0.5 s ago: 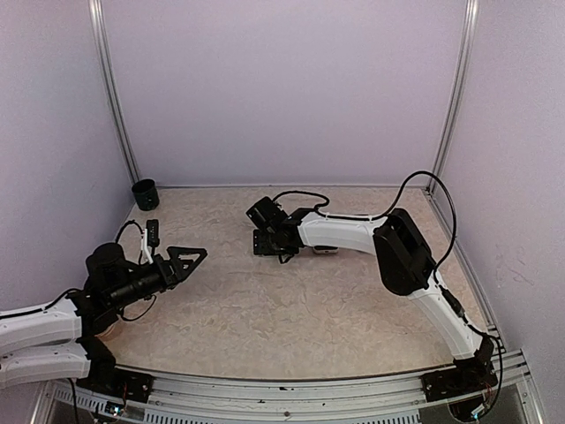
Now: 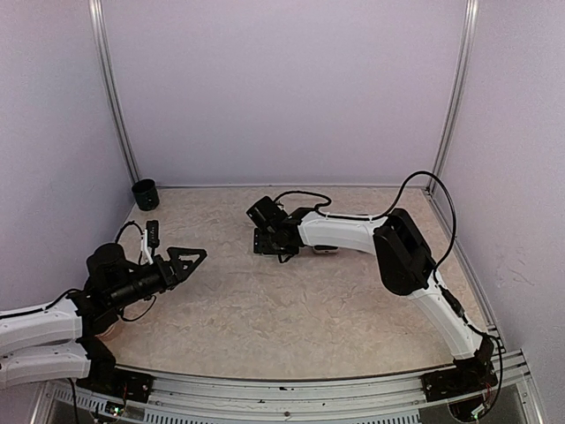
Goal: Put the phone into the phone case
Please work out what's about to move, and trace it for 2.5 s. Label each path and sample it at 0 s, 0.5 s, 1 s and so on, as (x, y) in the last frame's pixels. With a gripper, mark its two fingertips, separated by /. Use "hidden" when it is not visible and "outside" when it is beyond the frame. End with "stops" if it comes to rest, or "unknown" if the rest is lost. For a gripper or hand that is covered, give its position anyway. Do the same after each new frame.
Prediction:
robot's left gripper: (192, 262)/(204, 252) (192, 263)/(204, 252) (186, 256)/(202, 244) (165, 244)/(191, 231) (160, 245)/(188, 233) (157, 245)/(187, 235)
robot's right gripper: (263, 242)/(289, 243) (260, 240)/(292, 242) (266, 220)/(301, 218) (331, 221)/(367, 213) (375, 227)/(413, 222) (393, 227)/(431, 223)

